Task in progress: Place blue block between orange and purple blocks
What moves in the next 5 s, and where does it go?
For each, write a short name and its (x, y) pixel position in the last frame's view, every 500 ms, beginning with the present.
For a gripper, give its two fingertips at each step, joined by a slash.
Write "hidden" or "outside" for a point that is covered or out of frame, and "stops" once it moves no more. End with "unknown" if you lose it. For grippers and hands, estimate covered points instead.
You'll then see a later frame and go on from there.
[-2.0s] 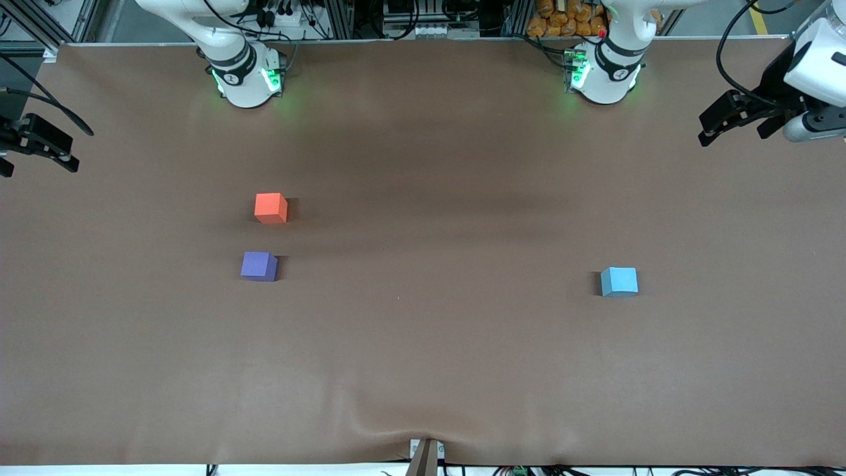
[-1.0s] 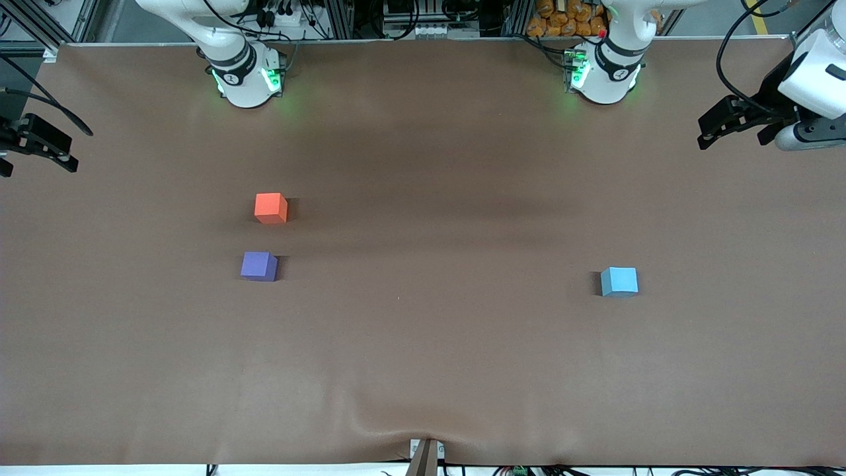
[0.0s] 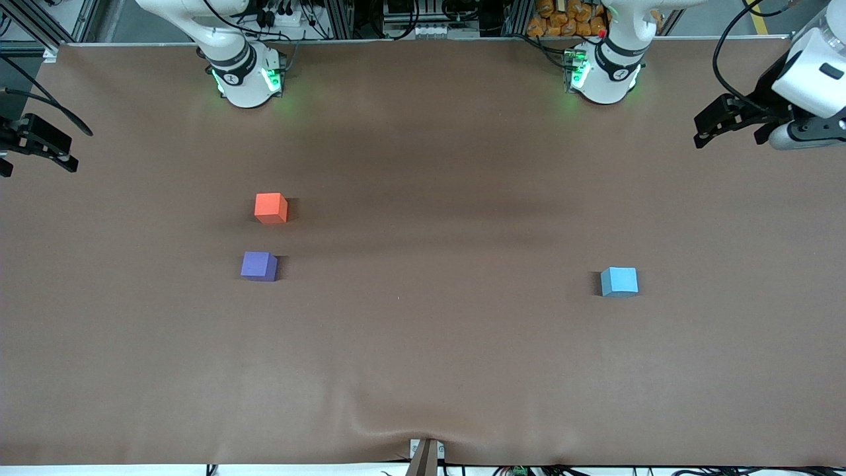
blue block: (619, 282) (619, 282) (619, 282) (619, 282) (619, 282) (619, 282) (619, 282) (619, 282) (619, 282) (603, 281) (564, 279)
robot's left gripper: (699, 144)/(754, 140) (695, 147)/(750, 143) (695, 146)/(751, 143) (694, 146)/(750, 143) (678, 143)/(734, 141) (669, 169)/(722, 168) (637, 263)/(679, 260) (615, 283)/(652, 280) (604, 284)/(638, 282) (605, 280)/(628, 279) (572, 277)/(596, 276)

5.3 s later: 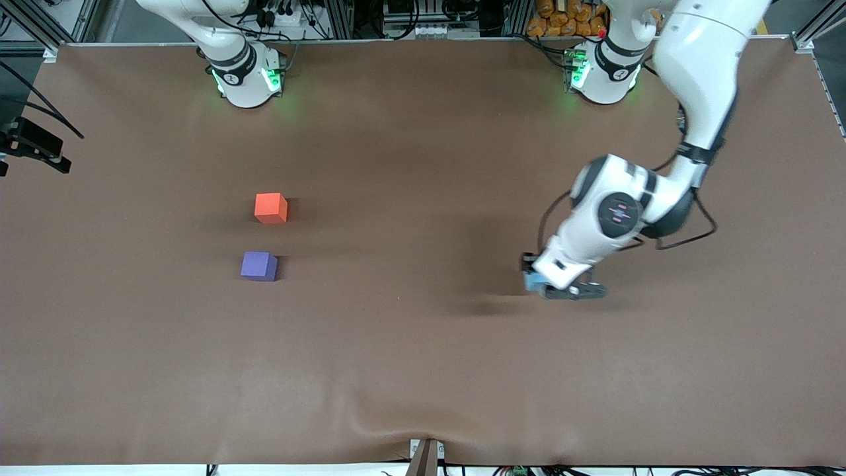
blue block: (542, 278) hidden (404, 229) (391, 222) (375, 214) (373, 210) (371, 206) (369, 202) stops
robot's left gripper: (528, 270)/(552, 270) (442, 241)/(467, 237) (398, 227)/(421, 219) (371, 212)/(393, 204) (363, 209)/(384, 201) (361, 208)/(382, 200) (358, 204)/(379, 197) (356, 196)/(377, 192) (345, 191)/(377, 185) (347, 205)/(385, 196) (416, 209)/(460, 197)
robot's right gripper: (7, 171)/(67, 168) (8, 171)/(67, 168) (1, 168)/(60, 167) (2, 169)/(61, 167) (3, 169)/(62, 167) (3, 169)/(62, 167) (3, 169)/(62, 167) (3, 169)/(62, 167) (3, 169)/(62, 167) (9, 173)/(67, 171) (57, 193)/(108, 188)

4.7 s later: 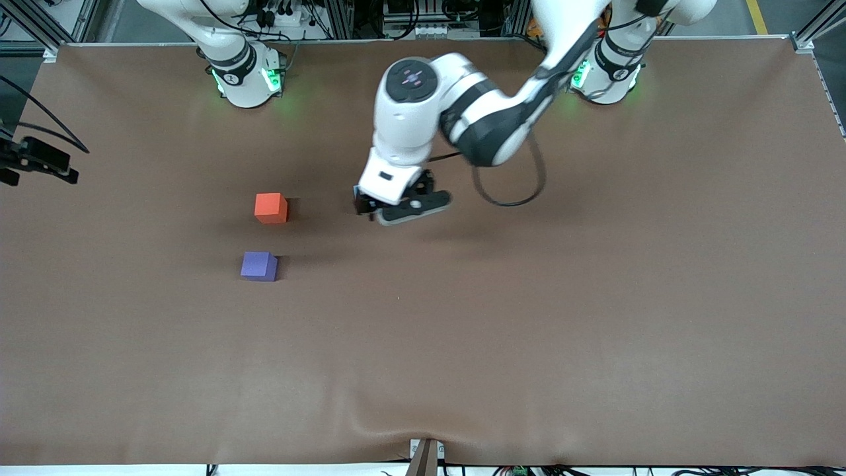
blue block: (368, 198) (368, 198) (368, 198) (368, 198) (368, 198) (368, 198) (368, 198) (368, 198) (331, 220) (267, 225) (253, 227)
robot's left gripper: (369, 215)/(409, 204) (444, 213)/(489, 200) (527, 225)/(577, 212) (586, 225)/(639, 217) (635, 227)/(691, 226) (679, 230)/(735, 225) (716, 212)/(775, 203) (727, 204)/(783, 192) (714, 183)/(768, 172) (734, 182)/(787, 170) (731, 183)/(783, 171)
robot's right gripper: (18, 180)/(74, 178) (103, 200)/(152, 192) (250, 216)/(293, 208) (311, 216)/(349, 207) (351, 206)/(385, 198) (351, 199)/(383, 191) (351, 199)/(384, 192) (362, 197)/(383, 194) (327, 212)/(351, 209) (243, 218)/(267, 219) (239, 219)/(261, 221)

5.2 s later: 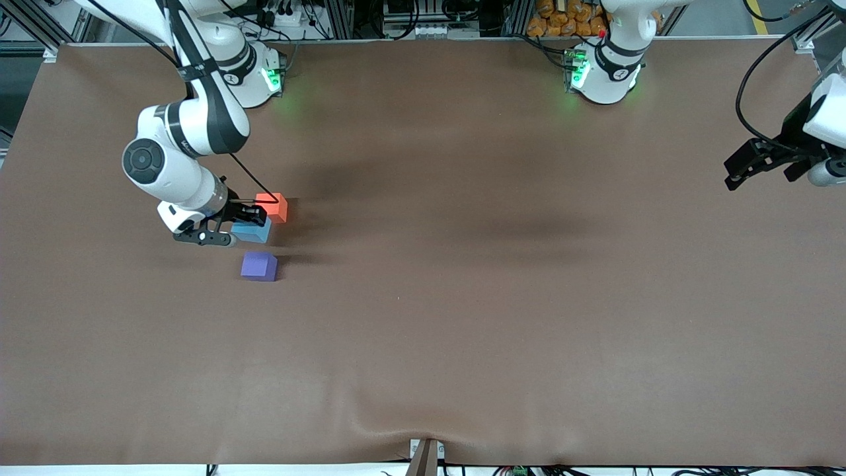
robot's left gripper: (731, 187)/(786, 178) (737, 208)/(792, 201) (739, 224)/(794, 218) (744, 218)/(800, 211) (736, 192)/(792, 185) (717, 165)/(773, 160) (701, 155)/(757, 152) (724, 154)/(780, 149) (721, 164)/(775, 159) (720, 166)/(774, 161) (730, 163)/(785, 160)
robot's right gripper: (239, 221)/(261, 223) (245, 223)/(266, 225) (248, 224)/(270, 226) (251, 228)/(272, 230) (252, 232)/(274, 234) (242, 230)/(276, 232) (193, 239)/(235, 242) (73, 221)/(121, 225) (14, 151)/(70, 154) (24, 145)/(82, 149) (16, 147)/(75, 148)

